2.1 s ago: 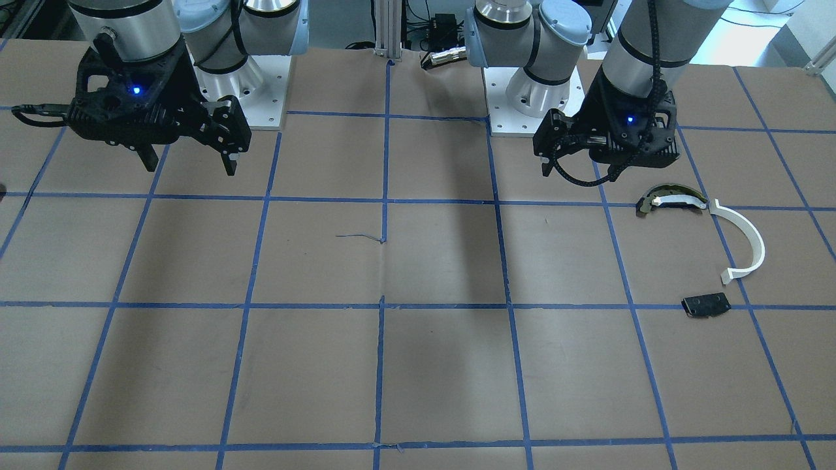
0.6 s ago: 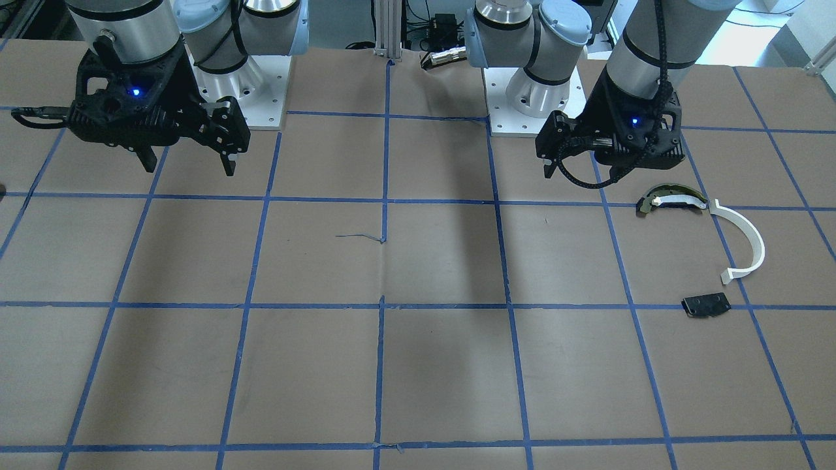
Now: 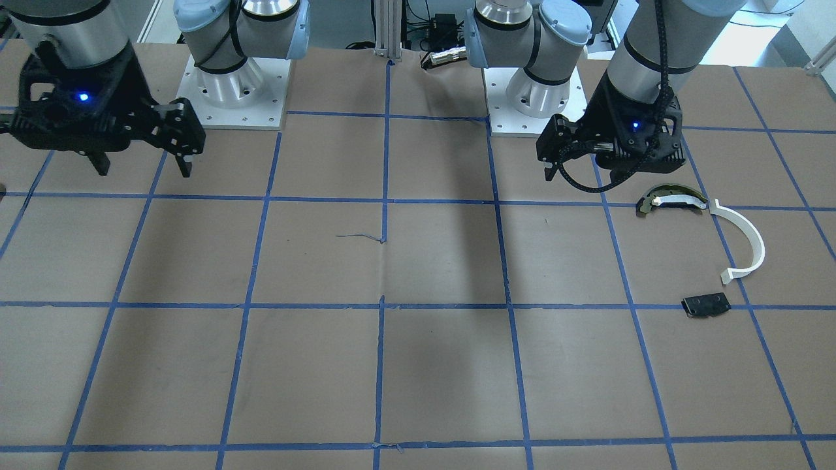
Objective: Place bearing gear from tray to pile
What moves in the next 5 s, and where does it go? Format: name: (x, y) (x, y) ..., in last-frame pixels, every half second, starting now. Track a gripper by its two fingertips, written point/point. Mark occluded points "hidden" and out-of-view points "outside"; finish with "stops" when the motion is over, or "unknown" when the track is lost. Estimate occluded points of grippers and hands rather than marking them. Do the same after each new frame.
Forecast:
robot's left gripper: (609, 182)/(549, 178) (612, 182)/(552, 177) (619, 181)/(559, 178) (621, 178)/(561, 176) (620, 178)/(561, 175) (616, 180)/(557, 177) (615, 184)/(556, 180) (615, 184)/(556, 181) (618, 185)/(558, 182) (623, 189)/(563, 186) (626, 188)/(565, 186)
robot's right gripper: (179, 172)/(102, 170) (28, 154)/outside outside outside outside outside outside outside outside outside outside

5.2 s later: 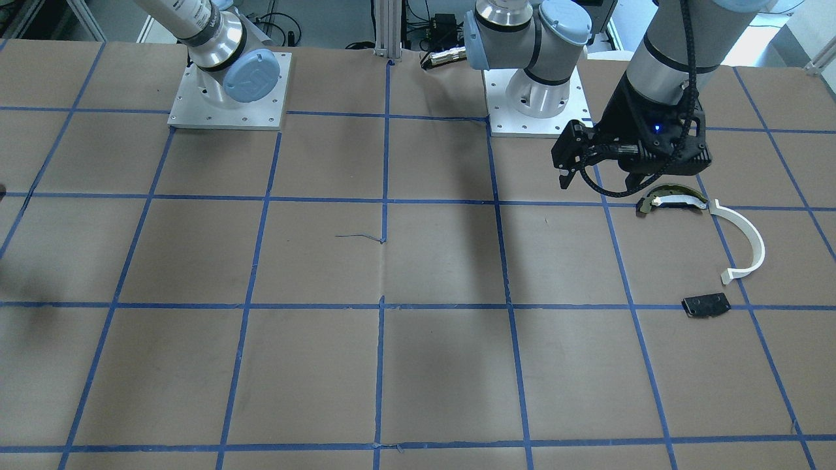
robot's left gripper: (624, 188)/(564, 185) (625, 185)/(564, 182) (628, 184)/(567, 182) (628, 184)/(567, 181) (628, 184)/(567, 182) (627, 191)/(567, 188) (607, 220)/(549, 217) (507, 276)/(452, 270) (429, 306)/(380, 297) (405, 306)/(360, 296) (401, 301)/(359, 291)
robot's right gripper: outside outside (151, 203)/(135, 206) (337, 255)/(323, 255) (383, 272)/(370, 272) (379, 278)/(342, 276) (250, 239)/(188, 241) (30, 181)/outside outside outside outside

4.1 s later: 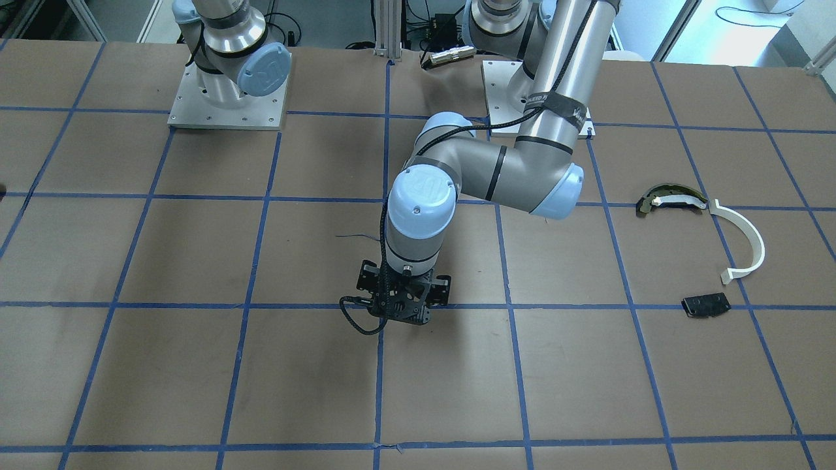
robot's left gripper: (420, 308)/(372, 298) (403, 304)/(358, 294) (401, 301)/(359, 291) (388, 300)/(370, 295) (393, 302)/(380, 298) (533, 331)/(519, 330) (685, 313)/(672, 312) (722, 274)/(711, 274) (716, 257)/(706, 256) (708, 256)/(698, 255) (729, 259)/(694, 257)
robot's right gripper: outside outside outside outside outside outside outside (26, 175)/(9, 174) (193, 203)/(177, 199) (355, 274)/(340, 270) (384, 291)/(371, 289)

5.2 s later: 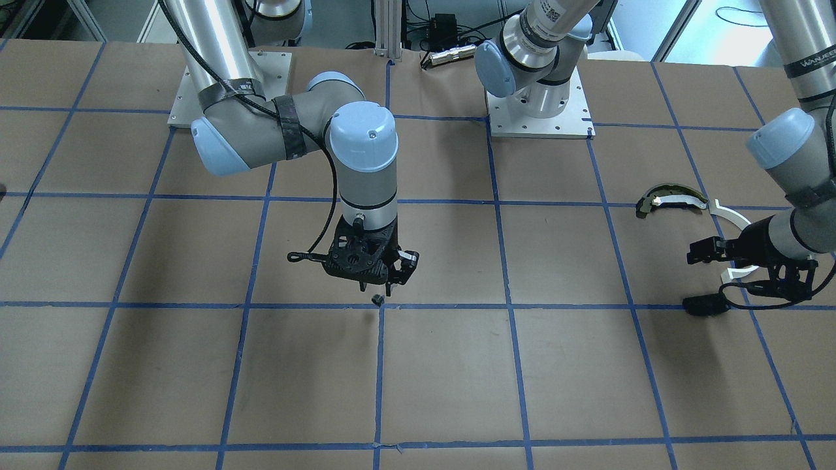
small black bearing gear: (378, 300) (374, 310) (371, 320) hidden hidden hidden hidden hidden hidden hidden hidden
robot's left gripper: (733, 263)/(690, 260) (709, 278)/(659, 275) (594, 309)/(541, 301) (479, 318)/(428, 305) (413, 329)/(367, 314) (395, 327)/(351, 312) (388, 327)/(354, 315) (377, 325)/(364, 320) (385, 330)/(373, 326) (507, 354)/(494, 351) (649, 327)/(637, 325)
robot's right gripper: (386, 291)/(367, 287) (383, 285)/(331, 276) (262, 252)/(198, 243) (208, 209)/(140, 199) (208, 193)/(137, 184) (205, 189)/(134, 179) (206, 200)/(136, 191) (211, 203)/(140, 195) (218, 186)/(149, 178) (223, 176)/(157, 169) (219, 182)/(152, 174)

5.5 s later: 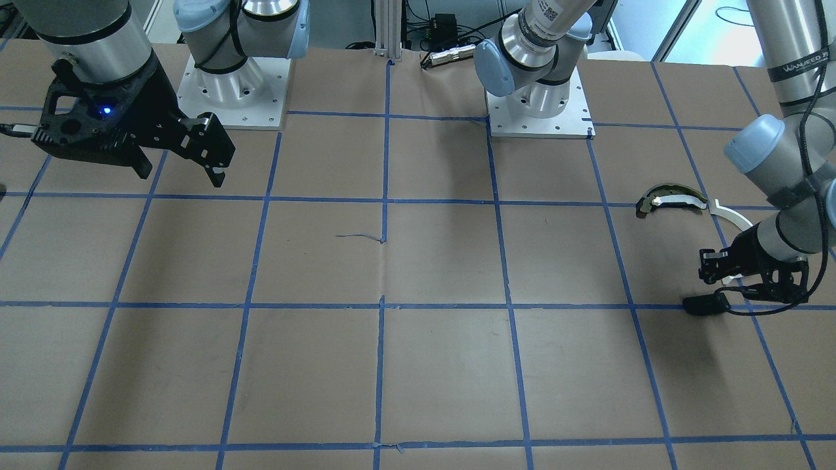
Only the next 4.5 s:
robot's left gripper: (710, 277)/(699, 276) (709, 255)/(699, 255) (704, 251)/(694, 251) (702, 249)/(692, 249) (722, 247)/(688, 245) (749, 252)/(702, 250) (724, 230)/(661, 224) (632, 207)/(567, 195) (604, 194)/(544, 181) (613, 189)/(552, 179)

